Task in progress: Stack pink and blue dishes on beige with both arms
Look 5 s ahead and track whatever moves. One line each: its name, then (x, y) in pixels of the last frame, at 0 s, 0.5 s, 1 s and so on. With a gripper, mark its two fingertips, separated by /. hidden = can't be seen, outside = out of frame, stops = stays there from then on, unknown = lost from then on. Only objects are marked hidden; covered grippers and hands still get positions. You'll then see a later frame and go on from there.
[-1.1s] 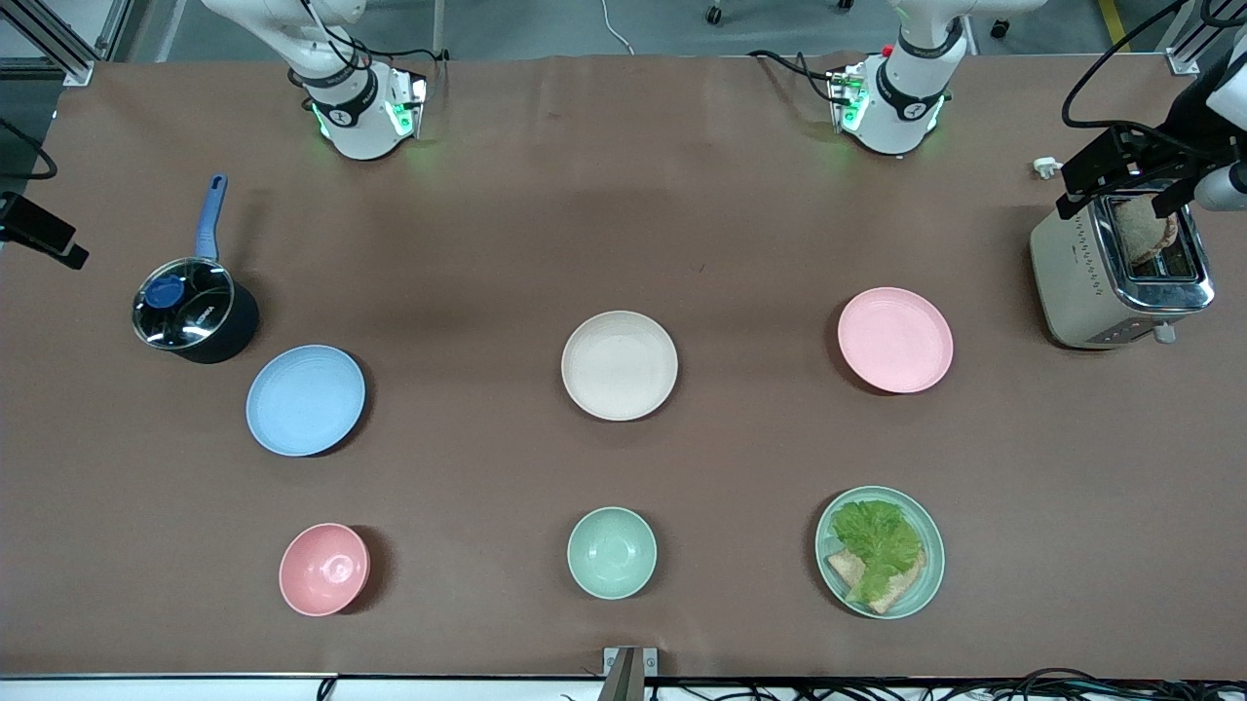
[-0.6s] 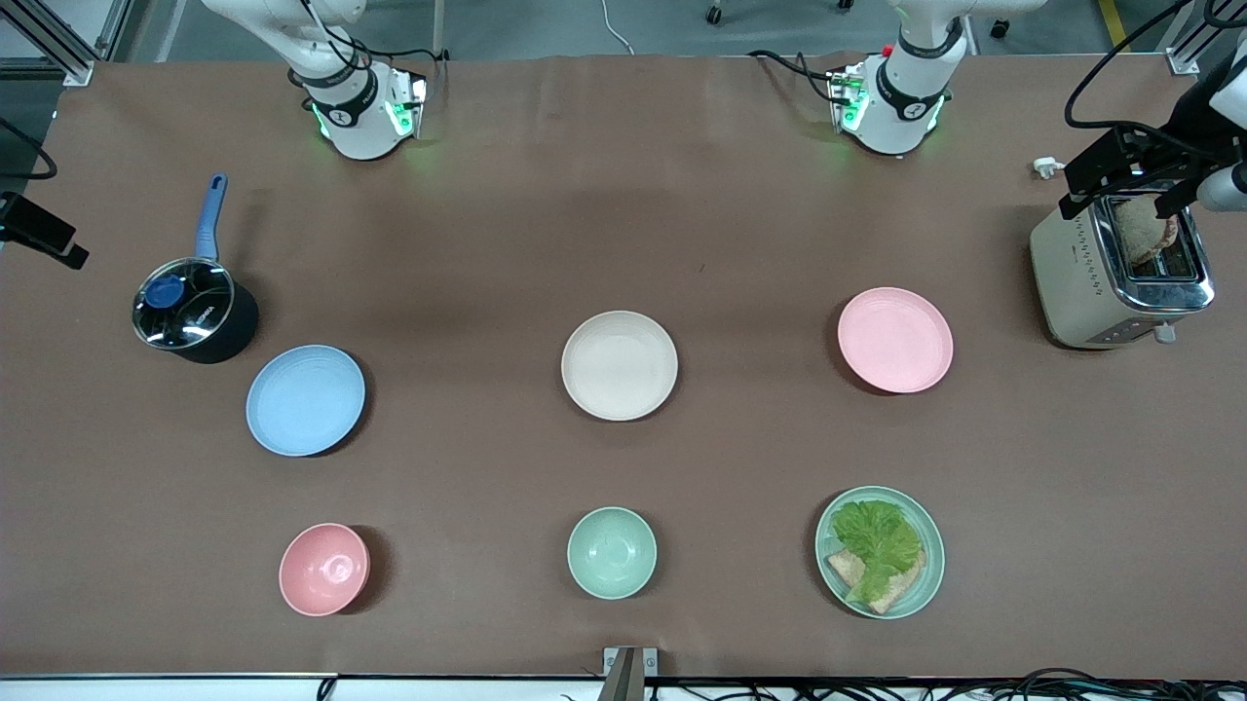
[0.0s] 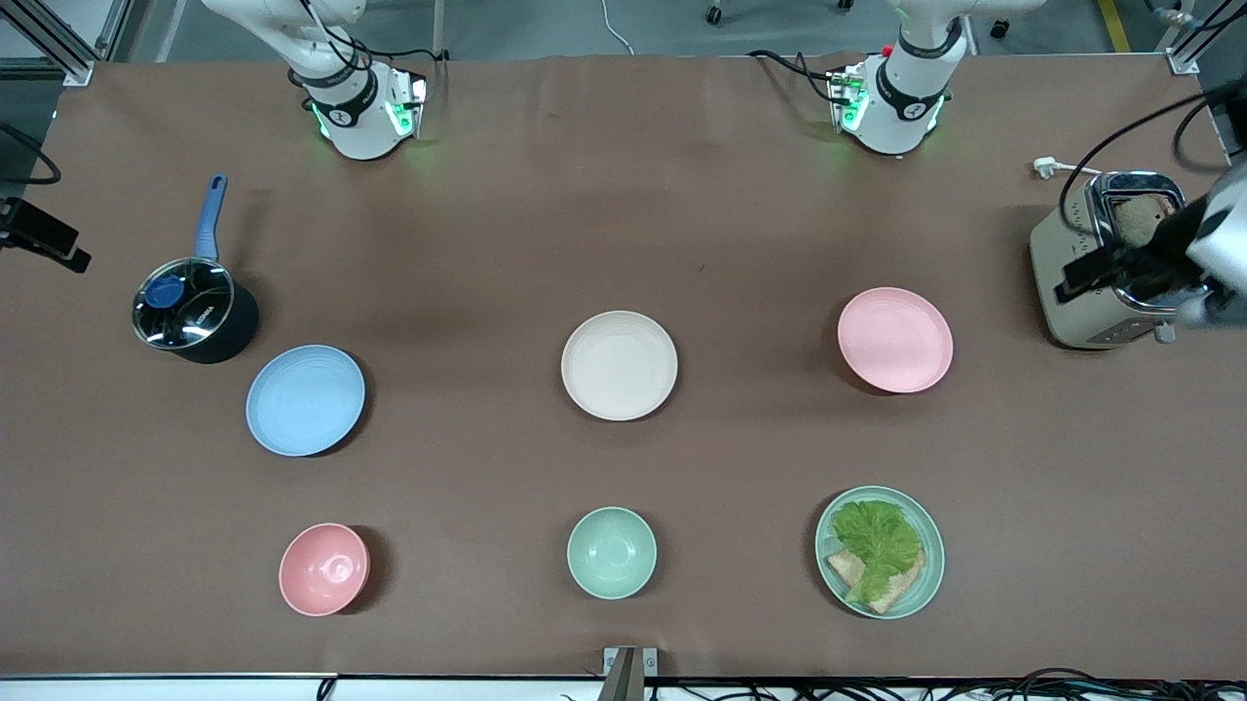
pink plate: (894, 339) (894, 339) (894, 339) (894, 342) (851, 345) (724, 342) (656, 350) (614, 362) stops
blue plate: (306, 399) (306, 399) (306, 399) (306, 399) (305, 400) (303, 401) (308, 405) (328, 408) (457, 392) (574, 369) (605, 366)
robot's left gripper: (1061, 295)/(1131, 294) (972, 341)/(1024, 349) (937, 345)/(977, 352) (936, 345)/(945, 346) (945, 344)/(948, 344) (792, 333)/(795, 334) (685, 348)/(687, 348) (658, 345)/(665, 344) (677, 330)/(717, 327) (795, 369)/(859, 365) (985, 320)/(1063, 321)
robot's right gripper: (1, 254)/(82, 265) (75, 347)/(129, 347) (183, 397)/(227, 392) (234, 406)/(264, 400) (255, 399)/(271, 396) (263, 397)/(266, 396) (212, 394)/(215, 394) (274, 395)/(277, 396) (399, 375)/(403, 376) (539, 344)/(543, 345) (552, 355)/(555, 356)

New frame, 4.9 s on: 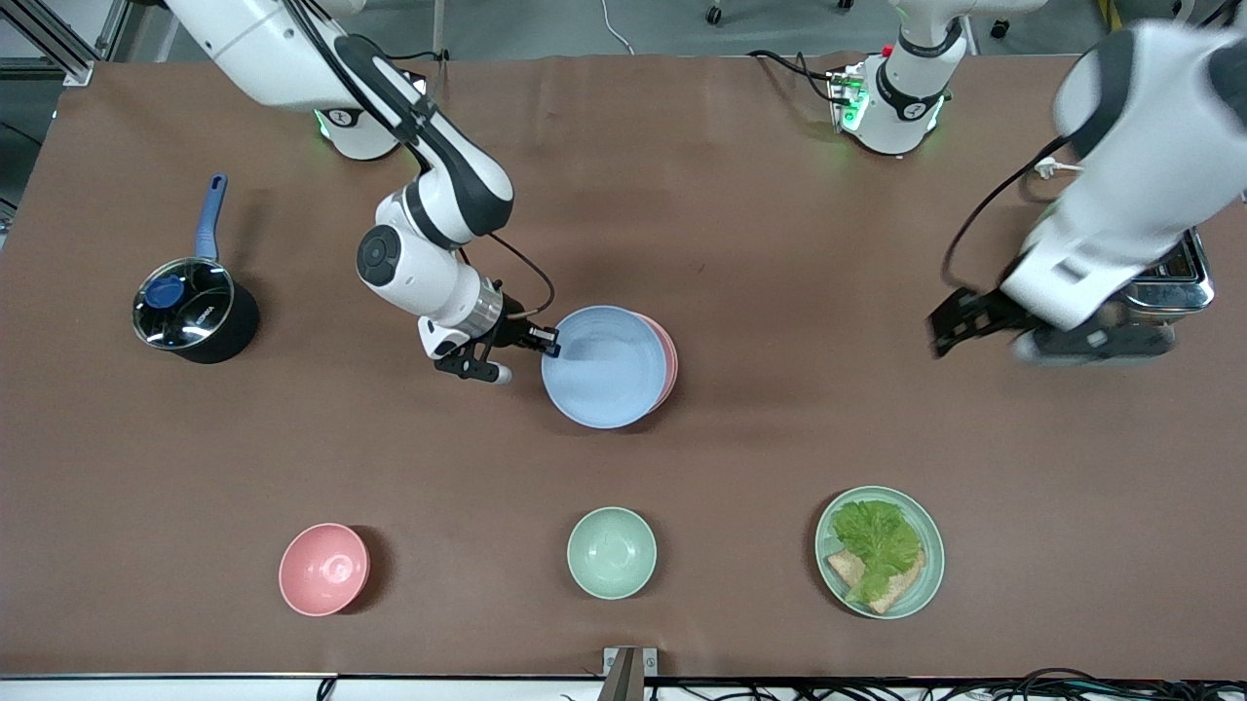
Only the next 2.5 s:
robot's left gripper: (938, 351)/(1011, 351) (1075, 247)/(1161, 248) (1128, 215)/(1221, 214) (1135, 210)/(1226, 208) (1130, 211)/(1220, 209) (1124, 213)/(1213, 209)
robot's right gripper: (553, 351)/(556, 352) (551, 356)/(556, 357) (535, 354)/(566, 359) (368, 352)/(422, 363) (76, 304)/(142, 330) outside/(41, 250)

